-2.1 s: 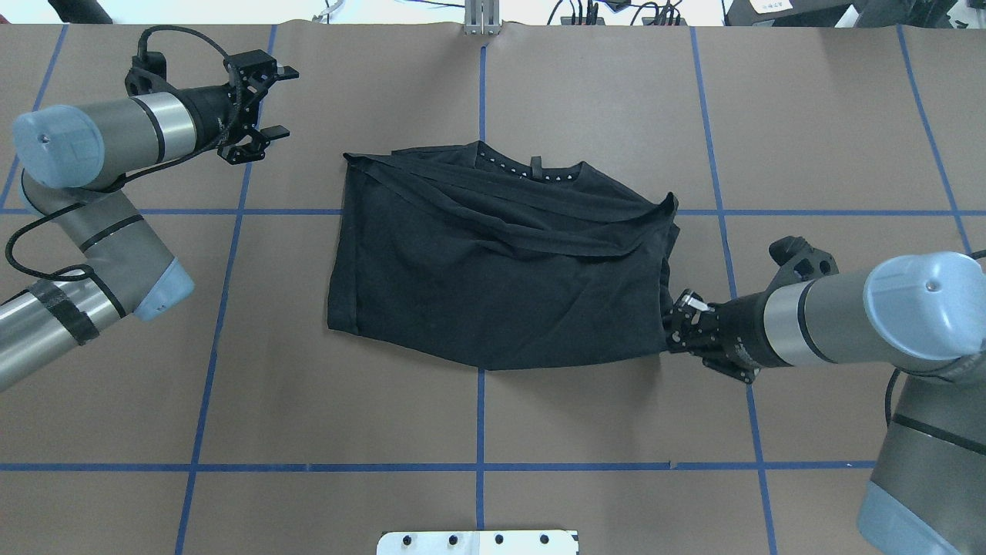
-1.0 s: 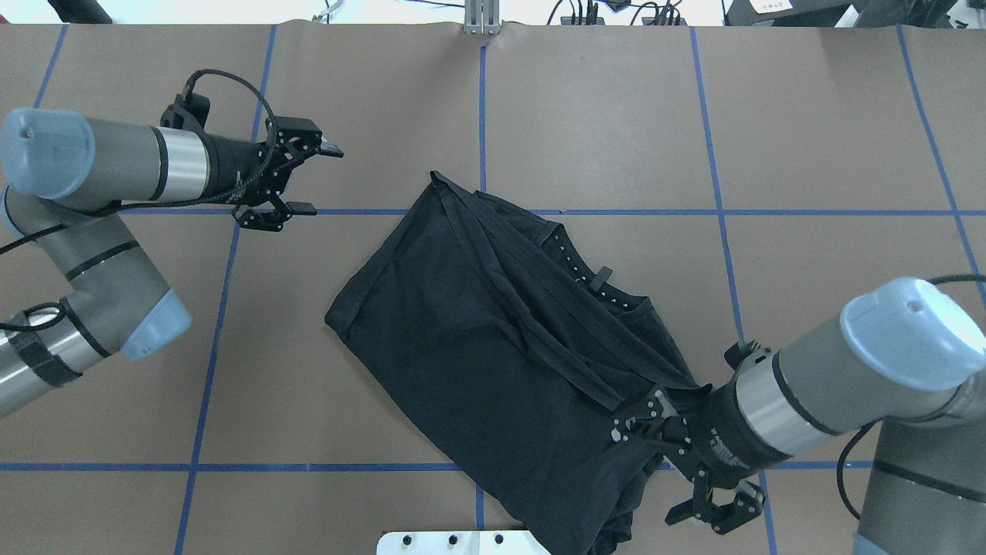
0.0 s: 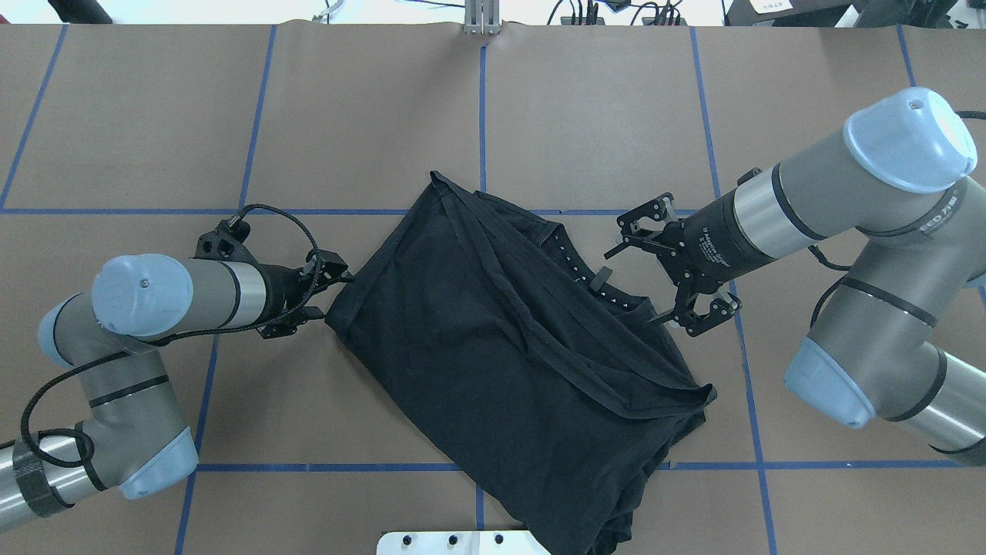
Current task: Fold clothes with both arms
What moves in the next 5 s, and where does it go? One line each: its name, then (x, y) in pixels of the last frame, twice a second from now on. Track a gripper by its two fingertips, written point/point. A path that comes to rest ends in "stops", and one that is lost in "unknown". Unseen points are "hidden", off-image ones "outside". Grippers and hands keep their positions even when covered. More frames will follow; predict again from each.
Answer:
black T-shirt: (518, 355) (518, 355) (518, 355) (519, 355) (519, 355) (501, 327) (477, 290) (464, 270) stops
robot's left gripper: (321, 313)/(351, 276) (325, 312)/(351, 281) (327, 319)/(352, 289) (333, 329)/(356, 303) (345, 315)/(346, 314) (341, 243)/(342, 242) (369, 128)/(371, 127) (365, 97)/(386, 83) (285, 148)/(325, 122) (235, 176)/(274, 150) (182, 206)/(222, 180)
robot's right gripper: (610, 259)/(649, 320) (611, 259)/(650, 321) (609, 259)/(648, 320) (609, 259)/(648, 320) (608, 258)/(648, 320) (612, 253)/(651, 315) (617, 243)/(655, 305) (604, 225)/(641, 286) (539, 270)/(590, 311) (495, 339)/(552, 333) (508, 376)/(544, 354)

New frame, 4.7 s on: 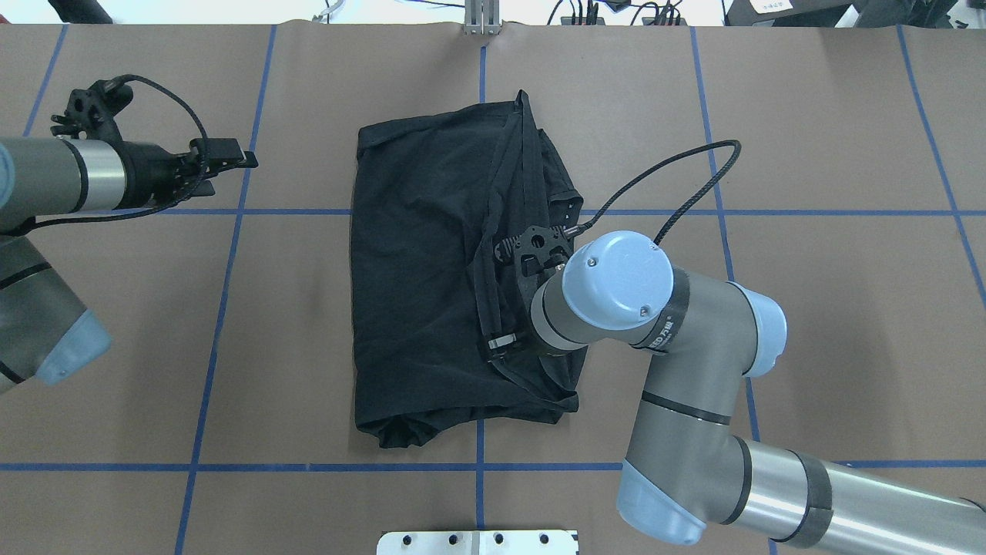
robot's left gripper: (214, 188)/(254, 162) (171, 211)/(211, 185) (165, 216)/(205, 189) (162, 218)/(203, 191) (163, 217)/(203, 191) (165, 214)/(205, 187) (166, 213)/(206, 186) (165, 213)/(205, 185) (159, 215)/(199, 187) stops
robot's right gripper: (495, 353)/(546, 336) (516, 384)/(539, 367) (516, 398)/(536, 381) (530, 378)/(530, 377) (546, 362)/(547, 362) (559, 386)/(559, 386) (548, 390)/(570, 374) (522, 350)/(550, 332) (499, 336)/(520, 323) (502, 333)/(517, 323) (521, 324)/(521, 324)

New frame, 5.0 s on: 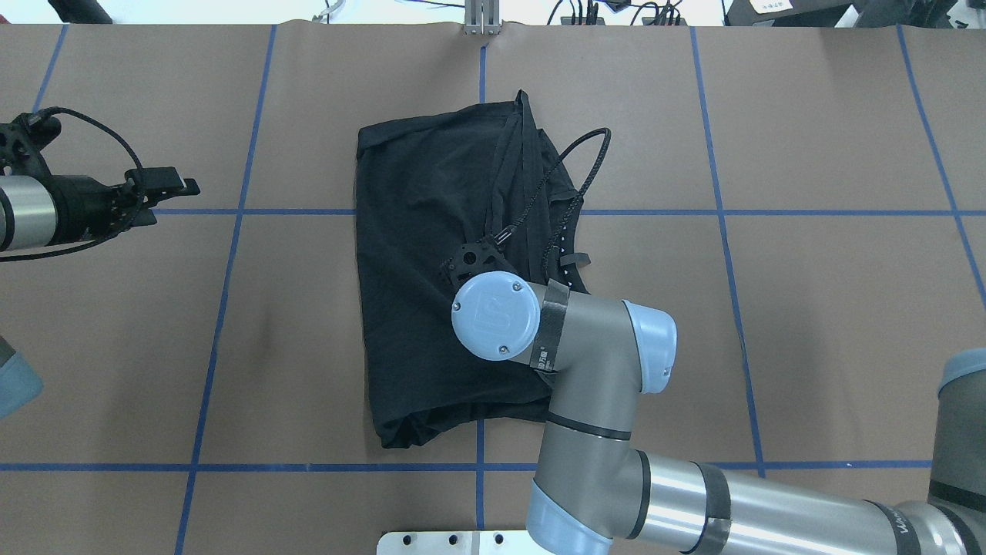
robot's right gripper: (520, 325)/(520, 325) (548, 320)/(548, 320) (582, 324)/(582, 324) (595, 313)/(595, 313) (602, 309)/(604, 309) (559, 315)/(596, 310) (549, 341)/(586, 359) (565, 365)/(599, 389) (563, 374)/(596, 398) (563, 371)/(596, 396) (566, 365)/(598, 389)

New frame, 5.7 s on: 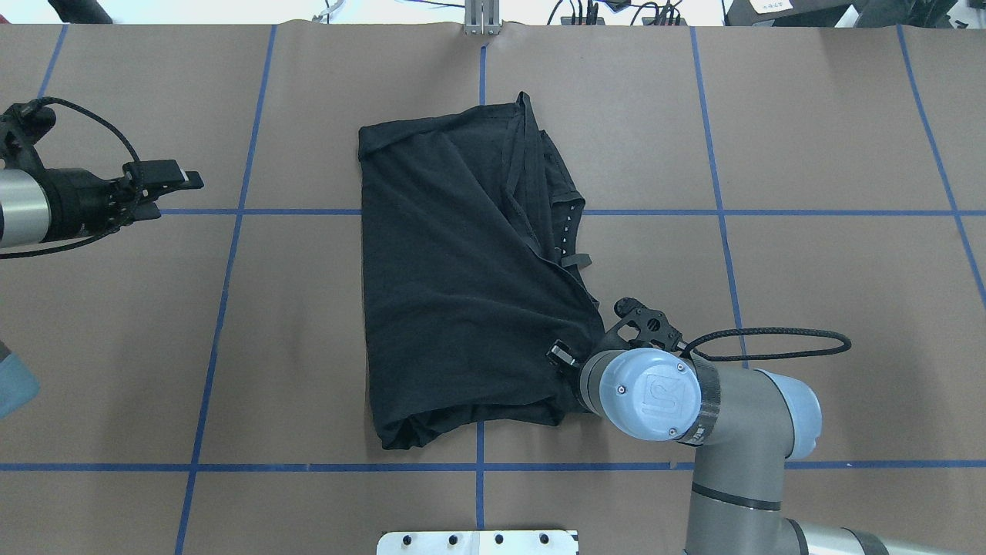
robot's right gripper: (566, 365)/(596, 388) (565, 367)/(589, 385) (575, 371)/(575, 372) (575, 373)/(575, 374) (591, 379)/(591, 379) (584, 372)/(594, 380) (554, 350)/(597, 390) (557, 353)/(600, 393) (558, 355)/(598, 394) (563, 361)/(588, 386) (571, 372)/(574, 375)

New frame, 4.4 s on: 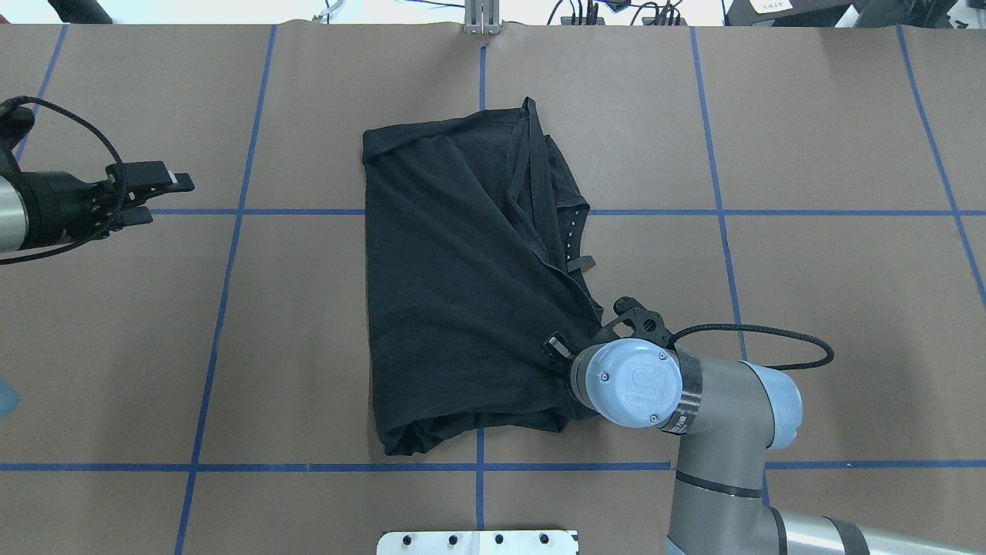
black T-shirt: (476, 281) (476, 281) (476, 281) (476, 281) (481, 285) (482, 287) (482, 288) (482, 288) (484, 291) (481, 323) (486, 378)
robot's left gripper: (153, 213)/(191, 183) (153, 213)/(191, 183) (156, 213)/(193, 181) (202, 237)/(227, 189) (286, 350)/(313, 297) (348, 427)/(375, 372) (378, 446)/(404, 398) (384, 454)/(405, 417) (394, 442)/(395, 441) (404, 479)/(404, 478) (407, 510)/(407, 509)
robot's right gripper: (560, 359)/(591, 388) (572, 372)/(575, 375) (567, 369)/(570, 372) (573, 367)/(577, 370) (582, 374)/(585, 377) (581, 376)/(584, 379) (578, 376)/(581, 379) (577, 376)/(580, 379) (578, 377)/(581, 380) (590, 388)/(594, 392) (607, 439)/(611, 443)

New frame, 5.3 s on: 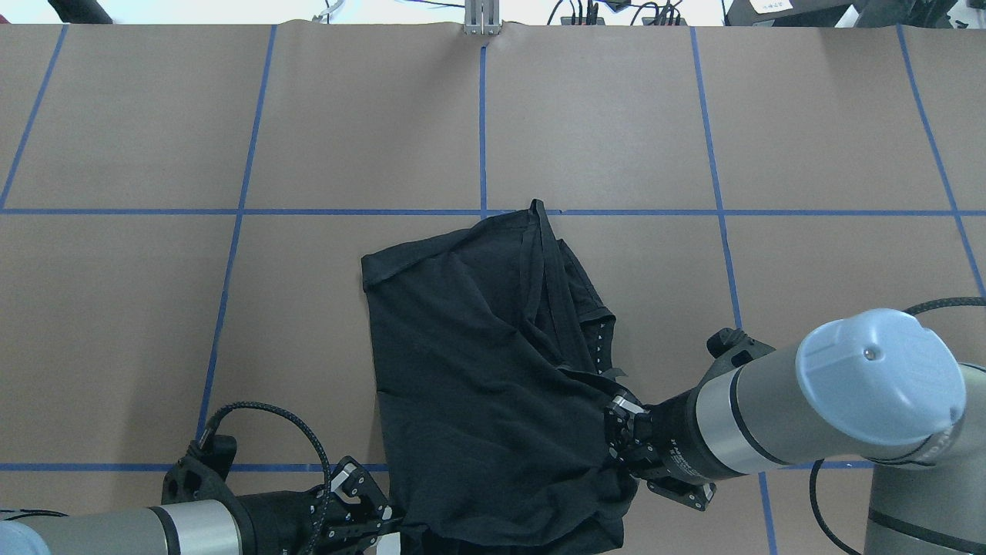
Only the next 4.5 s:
black T-shirt: (493, 393) (501, 388) (493, 347) (495, 335) (494, 323) stops
robot's left gripper: (405, 515)/(405, 513) (395, 482)/(395, 481) (388, 395)/(388, 394) (393, 337)/(393, 336) (388, 262)/(389, 261) (327, 194)/(350, 165) (300, 178)/(339, 138) (216, 164)/(267, 146) (15, 135)/(72, 151) outside
robot's right gripper: (609, 461)/(613, 465) (619, 448)/(623, 453) (586, 347)/(589, 351) (568, 300)/(572, 304) (558, 257)/(562, 261) (542, 174)/(561, 189) (559, 131)/(603, 162) (695, 111)/(748, 133) (851, 113)/(908, 120) (981, 156)/outside

